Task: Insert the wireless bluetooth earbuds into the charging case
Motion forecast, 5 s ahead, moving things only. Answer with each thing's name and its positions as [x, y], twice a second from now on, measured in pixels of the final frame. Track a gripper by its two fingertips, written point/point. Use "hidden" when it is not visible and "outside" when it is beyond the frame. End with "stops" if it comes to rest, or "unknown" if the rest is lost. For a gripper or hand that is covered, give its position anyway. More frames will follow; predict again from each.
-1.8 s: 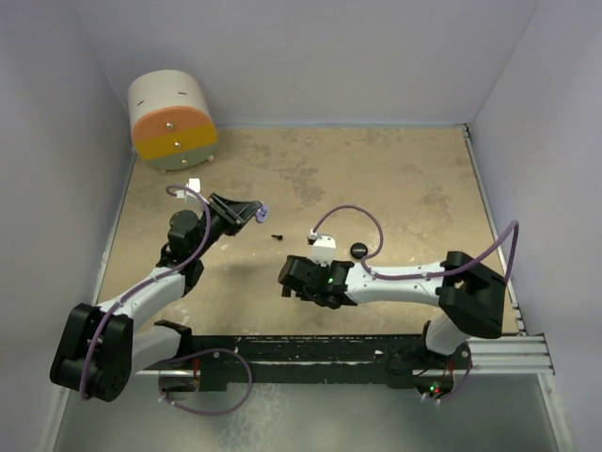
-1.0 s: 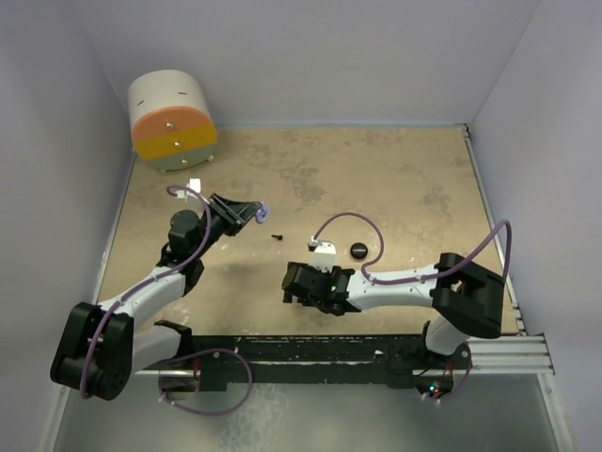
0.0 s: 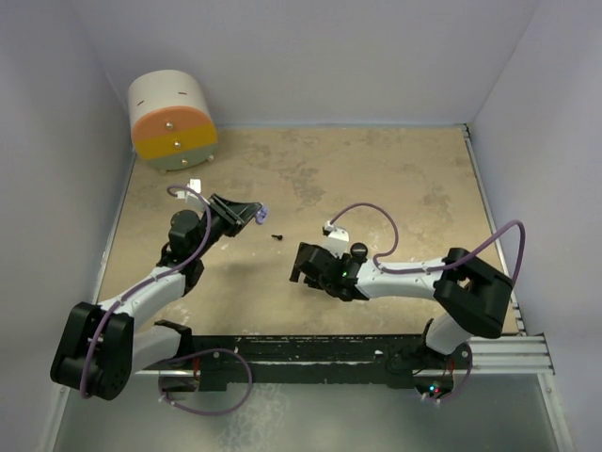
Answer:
robot's right gripper: [296, 271]/[324, 277] [307, 261]/[336, 268] [317, 255]/[346, 261] [316, 264]/[346, 268] [309, 281]/[339, 283] [300, 280]/[330, 282] [294, 282]/[324, 283] [304, 286]/[331, 284] [305, 286]/[326, 281] [309, 285]/[326, 281] [311, 281]/[326, 278]

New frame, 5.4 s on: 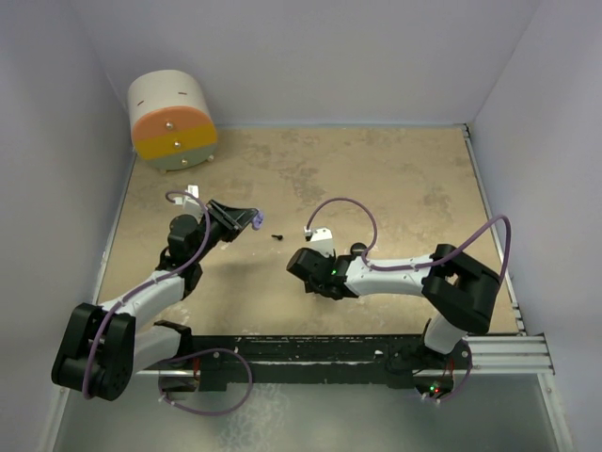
purple charging case: [258, 219] [258, 219] [258, 219] [258, 219] [258, 219] [257, 218] [257, 218] [257, 216] [259, 207] [265, 205] [268, 203]
robot's left gripper: [254, 213]/[255, 210] [253, 213]/[255, 210] [253, 213]/[255, 210] [253, 213]/[255, 210] [253, 213]/[255, 210] [253, 212]/[255, 210] [253, 212]/[255, 210] [253, 214]/[255, 211] [256, 200]/[258, 197] [262, 197]/[264, 195] [264, 197]/[265, 194]
robot's right gripper: [313, 279]/[326, 277] [315, 279]/[327, 277] [317, 280]/[328, 278] [318, 281]/[328, 279] [320, 281]/[327, 280] [319, 281]/[326, 280] [320, 281]/[323, 280] [318, 259]/[321, 259] [312, 199]/[315, 199] [297, 195]/[299, 195] [294, 202]/[296, 202]

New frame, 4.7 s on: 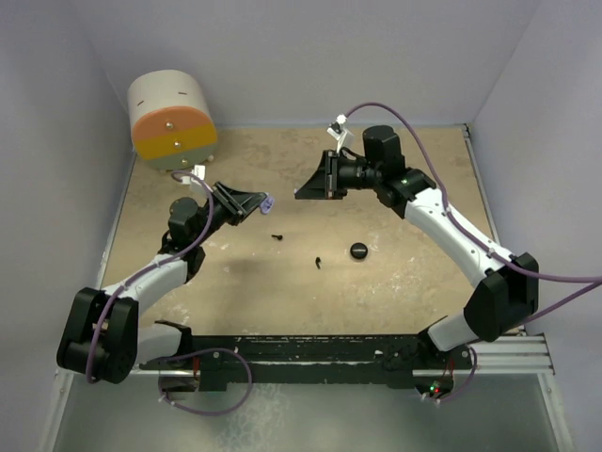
purple charging case: [267, 203] [269, 204] [272, 204] [277, 203] [280, 203] [280, 203] [280, 204] stops
purple earbud: [295, 193] [290, 202] [288, 206] [288, 209] stops
robot's left gripper: [263, 197]/[264, 195] [264, 197]/[266, 194] [267, 201]/[268, 199] [274, 199]/[276, 196] [276, 197]/[277, 195] [277, 196]/[278, 194] [278, 197]/[279, 195] [276, 198]/[277, 197] stops
robot's right gripper: [297, 195]/[299, 195] [293, 206]/[294, 207] [290, 206]/[292, 207] [289, 209]/[290, 209] [288, 210]/[289, 211] [288, 210]/[289, 211] [288, 211]/[289, 212] [287, 210]/[288, 211] [287, 210]/[288, 211] stops

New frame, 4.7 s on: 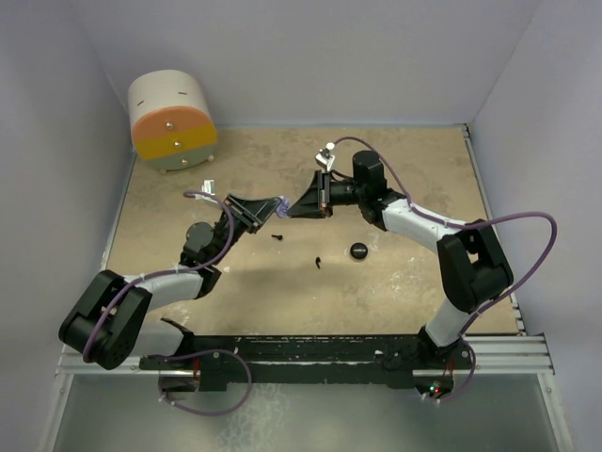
purple charging case: [282, 207] [283, 208] [283, 209] [284, 209] [284, 209] [285, 211] [288, 210] [293, 208] [297, 206] [297, 202] [294, 198]
robot's left gripper: [278, 200]/[279, 198] [278, 203]/[279, 201] [280, 203]/[281, 202] [281, 202]/[282, 202] [281, 202]/[281, 202] [280, 203]/[281, 202] [281, 198]/[282, 196] [290, 199]/[291, 197] [294, 198]/[295, 195] [293, 198]/[295, 196] [289, 194]/[289, 191]
robot's right gripper: [288, 212]/[289, 214] [290, 214]/[290, 216] [290, 214]/[291, 216] [290, 214]/[291, 215] [289, 212]/[290, 214] [289, 207]/[292, 212] [305, 191]/[311, 194] [327, 183]/[352, 184] [311, 204]/[338, 201] [299, 218]/[326, 212] [301, 223]/[328, 219]

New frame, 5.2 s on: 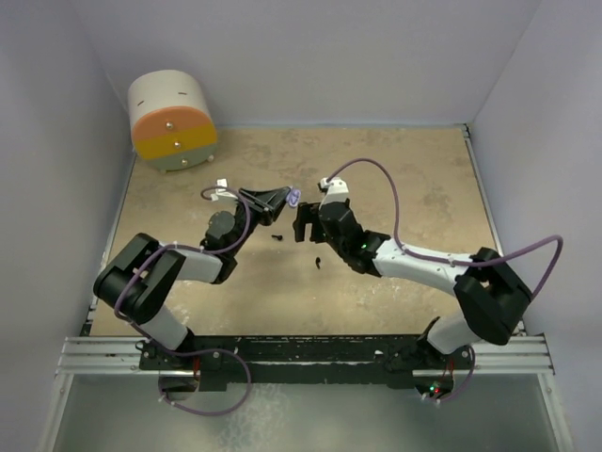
purple charging case: [293, 197] [301, 199] [300, 202] [291, 206] [272, 203] [264, 202] stops
robot's left gripper: [289, 192]/[289, 189] [297, 195]/[297, 192] [298, 200]/[298, 196] [279, 201]/[279, 197] [261, 197]/[263, 194] [253, 201]/[260, 190] [228, 205]/[240, 189] [231, 199]/[243, 185] [238, 210]/[250, 199] [238, 215]/[250, 204] [238, 217]/[250, 206]
robot's right gripper: [294, 223]/[322, 219] [292, 213]/[320, 209] [299, 213]/[328, 211] [310, 216]/[342, 218] [311, 225]/[342, 228] [315, 237]/[345, 244] [337, 240]/[366, 254] [345, 241]/[374, 255] stops

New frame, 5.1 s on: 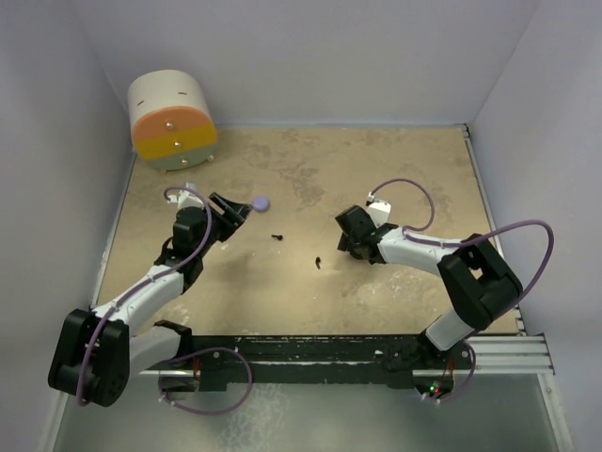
robot's left gripper: [238, 217]/[250, 206] [238, 220]/[249, 209] [239, 222]/[250, 211] [254, 220]/[263, 213] [263, 220]/[272, 212] [267, 218]/[275, 208] [270, 218]/[277, 209] [271, 215]/[277, 207] [275, 213]/[279, 207] [275, 213]/[278, 209] [274, 215]/[276, 212]
robot's right gripper: [348, 245]/[370, 252] [348, 247]/[370, 254] [350, 251]/[365, 255] [338, 235]/[354, 236] [307, 210]/[321, 205] [289, 218]/[300, 208] [279, 219]/[289, 207] [276, 228]/[285, 215] [275, 229]/[284, 216] stops

